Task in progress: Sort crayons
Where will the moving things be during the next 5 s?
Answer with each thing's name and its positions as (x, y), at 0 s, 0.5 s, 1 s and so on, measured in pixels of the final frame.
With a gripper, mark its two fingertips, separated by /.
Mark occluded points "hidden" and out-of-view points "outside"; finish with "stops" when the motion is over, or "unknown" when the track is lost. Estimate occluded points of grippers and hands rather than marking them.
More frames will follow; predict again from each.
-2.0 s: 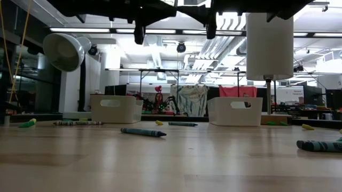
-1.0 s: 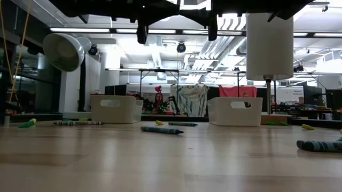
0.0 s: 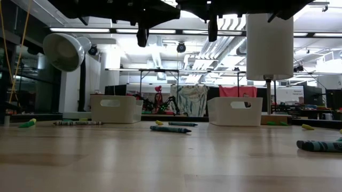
dark crayon: (179, 3) (184, 3) (204, 17) (223, 31) (232, 84) hidden hidden hidden hidden hidden hidden
robot's left gripper: (180, 15)/(180, 15) (168, 31)/(169, 25) (132, 19)/(133, 10) (122, 25)/(123, 16) (122, 22)/(123, 13) (122, 21)/(123, 11) (122, 21)/(123, 11) (122, 21)/(123, 11) (122, 21)/(123, 11) (122, 21)/(123, 11) (118, 63)/(122, 59)
robot's right gripper: (177, 4)/(177, 5) outside (218, 12)/(218, 12) (228, 28)/(228, 28) (233, 88)/(233, 88) (234, 115)/(234, 115) (233, 116)/(236, 117) (226, 104)/(234, 107) (217, 22)/(220, 32) outside outside

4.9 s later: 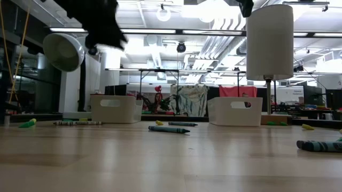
gray-wrapped crayon: (89, 123) (89, 123) (89, 123) (98, 110) (119, 76) (140, 42) (153, 1) (155, 1) hidden hidden hidden
robot's left gripper: (125, 49)/(128, 44) (104, 102)/(108, 102) (97, 120)/(100, 122) (96, 124)/(99, 127) (96, 125)/(96, 125) (151, 34)/(151, 34) outside outside outside outside outside
robot's right gripper: outside outside/(209, 3) outside/(207, 9) outside/(207, 8) outside/(207, 8) outside/(207, 8) outside outside/(159, 0) outside outside outside

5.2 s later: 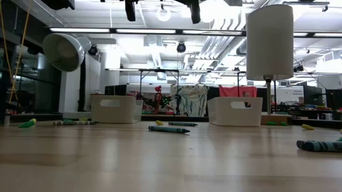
gray-wrapped crayon: hidden hidden (213, 27) (231, 61) hidden hidden hidden hidden hidden hidden hidden
robot's left gripper: outside outside (130, 13)/(131, 5) (128, 19)/(130, 12) (129, 22)/(131, 14) (129, 22)/(131, 15) (129, 22)/(131, 15) (128, 22)/(131, 15) (128, 23)/(131, 15) (130, 19)/(132, 11) (130, 17)/(133, 9)
robot's right gripper: outside outside (224, 32)/(224, 32) (234, 64)/(234, 65) (235, 110)/(235, 110) (222, 118)/(222, 119) (226, 122)/(227, 122) (221, 109)/(229, 113) (217, 56)/(222, 63) outside/(211, 7) outside/(211, 6)

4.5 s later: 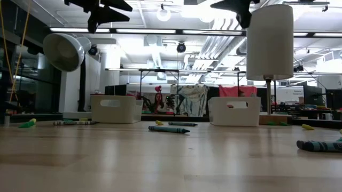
gray-wrapped crayon: (66, 123) (66, 123) (66, 123) (66, 123) (66, 123) (65, 123) (64, 123) (64, 123) (64, 123) (64, 123) (93, 75)
robot's left gripper: (130, 19)/(132, 11) (130, 17)/(133, 9) (95, 74)/(98, 71) (74, 106)/(76, 108) (77, 111)/(80, 112) (74, 116)/(77, 117) (67, 123)/(70, 124) (73, 118)/(74, 119) (65, 124)/(67, 126) (64, 124)/(64, 124) (114, 60)/(114, 60)
robot's right gripper: outside/(211, 7) outside/(211, 6) (210, 1)/(212, 13) (211, 6)/(213, 17) (211, 6)/(213, 17) (212, 7)/(214, 18) (212, 8)/(214, 19) (213, 10)/(215, 21) (210, 16)/(213, 27) (208, 18)/(211, 28) (205, 11)/(208, 22)

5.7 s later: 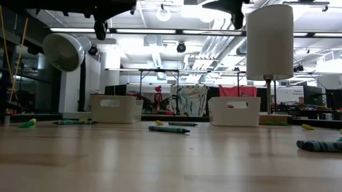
gray-wrapped crayon: (133, 8) (165, 9) (170, 5) (170, 4) (206, 20) (237, 40) (237, 59) (228, 88) hidden hidden hidden
robot's left gripper: (137, 6)/(137, 6) (168, 7)/(168, 7) (172, 3)/(172, 3) (173, 3)/(173, 3) (145, 25)/(147, 19) (123, 25)/(124, 17) (122, 27)/(124, 19) (124, 30)/(128, 23) (130, 33)/(131, 26) stops
robot's right gripper: outside/(202, 6) outside/(174, 5) outside/(169, 1) outside (192, 7)/(192, 7) (239, 41)/(239, 41) (231, 50)/(231, 50) (223, 88)/(223, 88) (220, 113)/(220, 113) (230, 117)/(230, 117) (229, 117)/(231, 117)

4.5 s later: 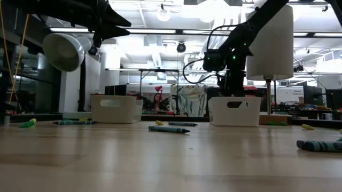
robot's left gripper: (130, 33)/(131, 26) (130, 33)/(131, 26) (130, 34)/(131, 26) (130, 34)/(131, 26) (130, 34)/(131, 27) (129, 34)/(131, 27) (130, 33)/(131, 25) (132, 22)/(132, 13) (132, 19)/(132, 10) (135, 19)/(136, 10) outside
robot's right gripper: (230, 117)/(230, 117) (229, 117)/(231, 117) (229, 117)/(231, 117) (229, 117)/(232, 117) (227, 110)/(236, 111) (229, 92)/(237, 93) (226, 56)/(233, 59) (199, 9)/(201, 18) (199, 10)/(201, 19) (198, 7)/(200, 17) (228, 0)/(224, 17)

